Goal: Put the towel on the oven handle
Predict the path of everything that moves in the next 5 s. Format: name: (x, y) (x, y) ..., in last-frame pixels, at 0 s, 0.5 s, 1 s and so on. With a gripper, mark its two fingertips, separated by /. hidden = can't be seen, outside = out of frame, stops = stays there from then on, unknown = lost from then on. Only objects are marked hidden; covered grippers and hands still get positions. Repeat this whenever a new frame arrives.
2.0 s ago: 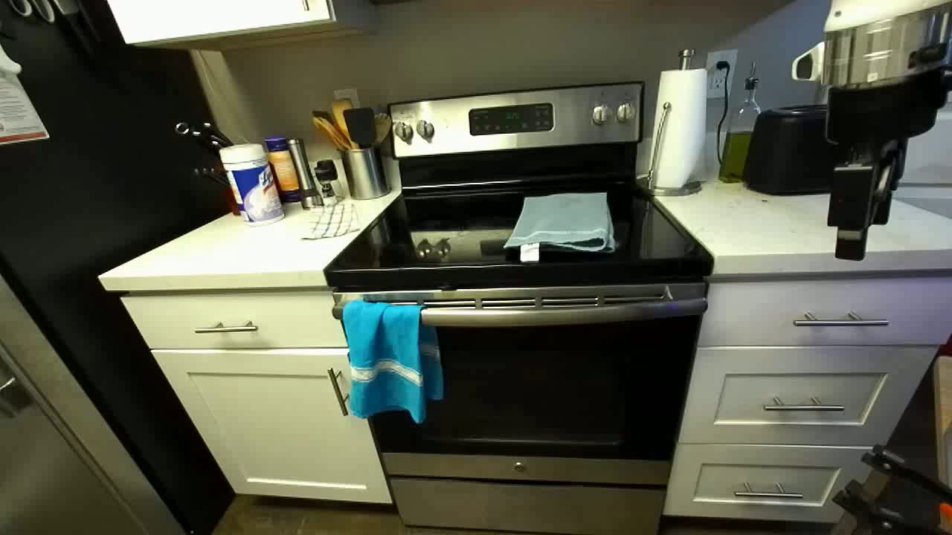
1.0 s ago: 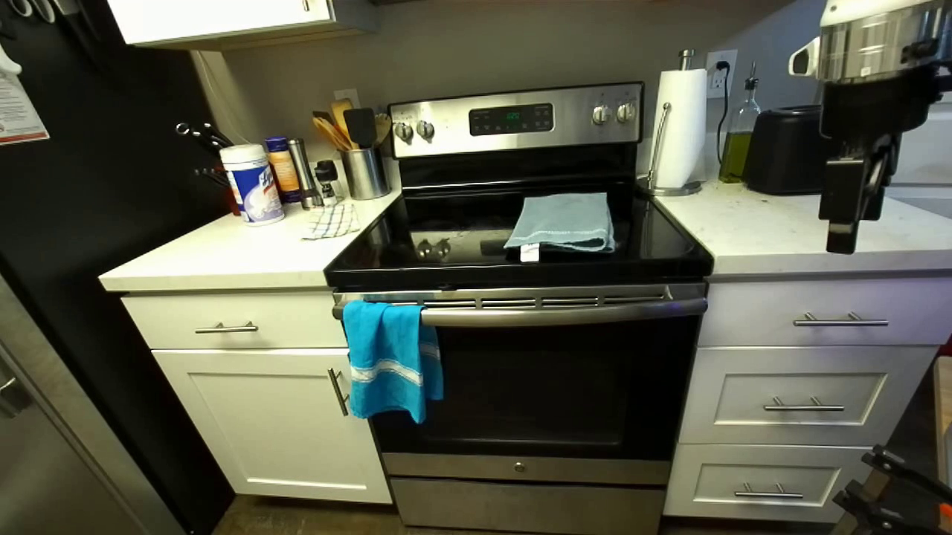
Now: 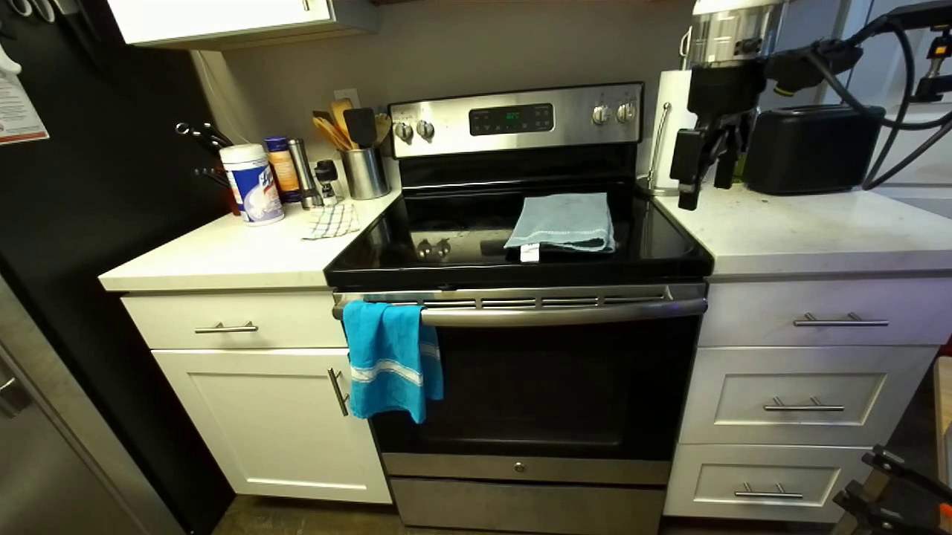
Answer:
gripper: (722, 188)/(689, 208) (705, 166)/(677, 204) (686, 144)/(668, 192) (680, 131)/(664, 183) (680, 130)/(664, 183) (638, 114)/(625, 168) (576, 145)/(568, 194) (559, 174)/(554, 222) (557, 194)/(555, 240) (558, 198)/(556, 243) (554, 203)/(553, 247)

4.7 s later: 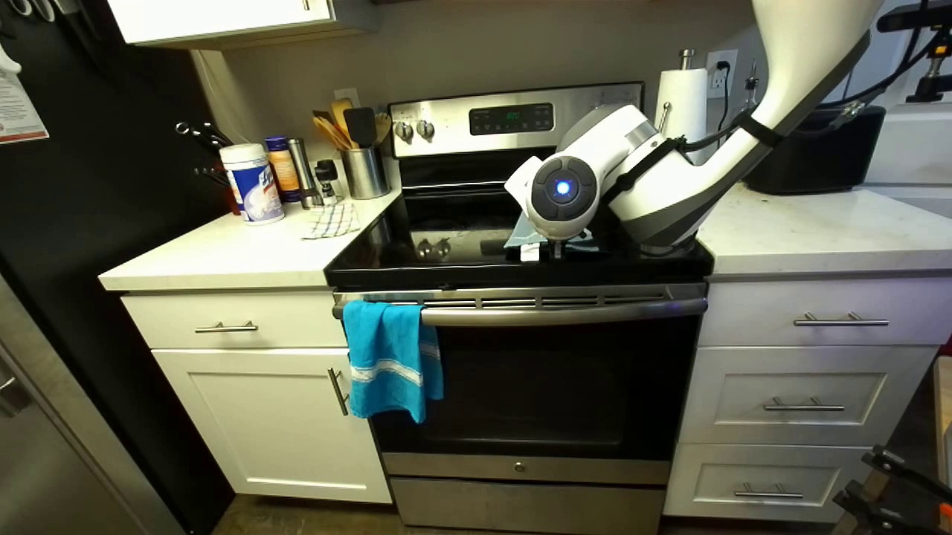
gray-blue towel: (562, 223) (562, 223) (562, 223) (562, 223) (562, 223) (562, 217) (564, 197) (566, 174) (576, 135) (587, 119) (565, 117)
gripper: (556, 203)/(555, 247) (554, 204)/(553, 247) (553, 207)/(550, 247) (553, 215)/(551, 235) (552, 224)/(552, 226) (554, 195)/(554, 197) (571, 133)/(570, 135) (567, 96)/(566, 98) (581, 13)/(580, 16) outside outside

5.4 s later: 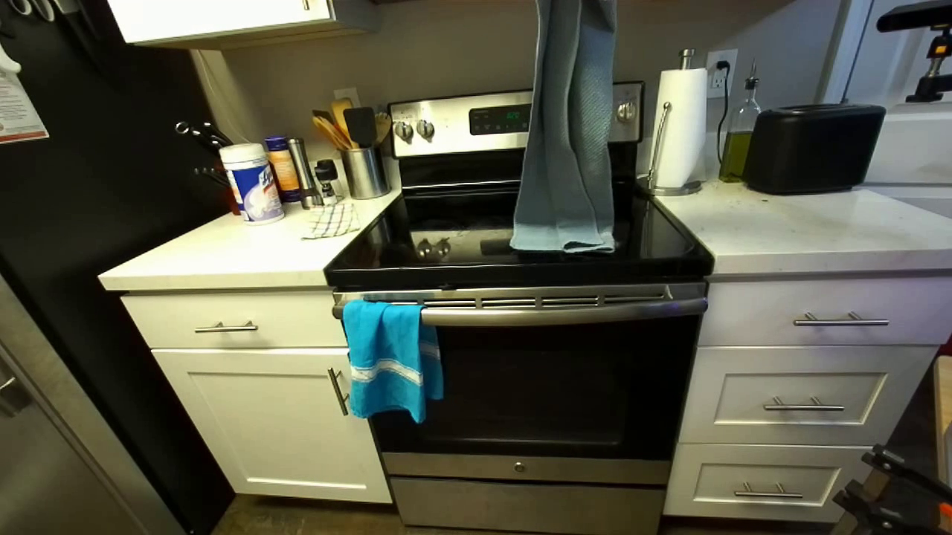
gray-blue towel: (570, 113) (594, 107) (601, 103) (614, 97) (614, 104) (613, 111) (615, 121) (618, 133) (621, 145) (601, 179) (582, 227)
gripper: outside outside outside outside outside outside outside outside outside outside (579, 78)/(579, 80)

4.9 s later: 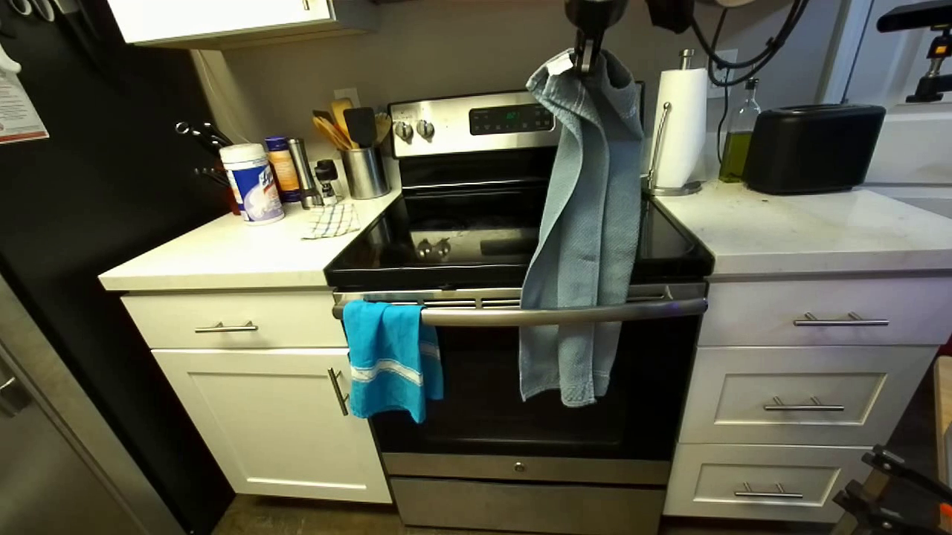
gray-blue towel: (583, 223) (575, 254) (540, 261) (514, 279) (507, 322) (506, 348) (503, 372) (493, 364) (480, 367) (485, 373) (482, 375)
gripper: (581, 70)/(581, 72) (566, 114)/(565, 116) (526, 116)/(526, 118) (496, 143)/(496, 145) (489, 210)/(490, 212) (488, 243)/(490, 245) (482, 295)/(484, 297) (457, 322)/(459, 324) (444, 365)/(447, 367) (446, 358)/(448, 360) (454, 356)/(456, 358)

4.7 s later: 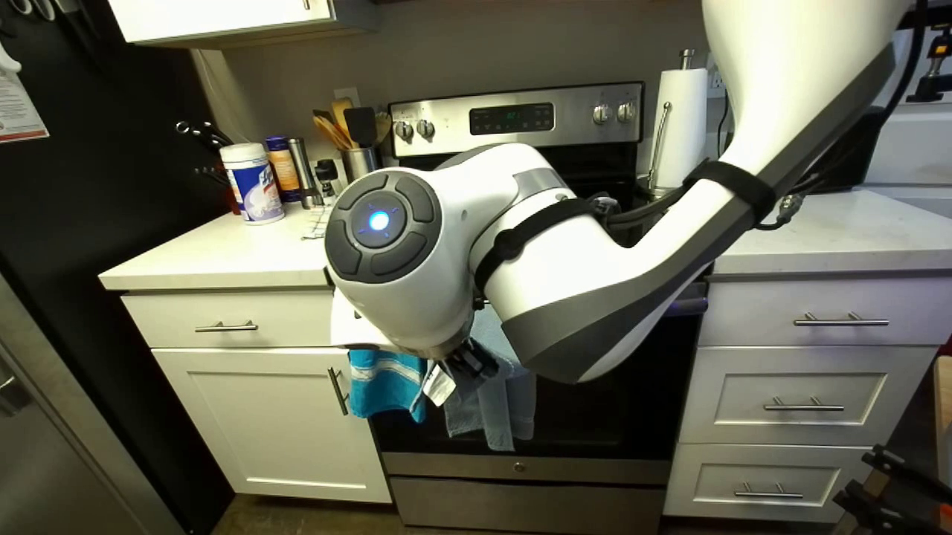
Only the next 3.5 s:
gripper: (448, 347)/(449, 349) (458, 373)/(460, 375) (455, 384)/(474, 398) (439, 366)/(480, 397) (428, 322)/(472, 361) (430, 285)/(469, 328) (437, 247)/(474, 296) (446, 232)/(481, 286)

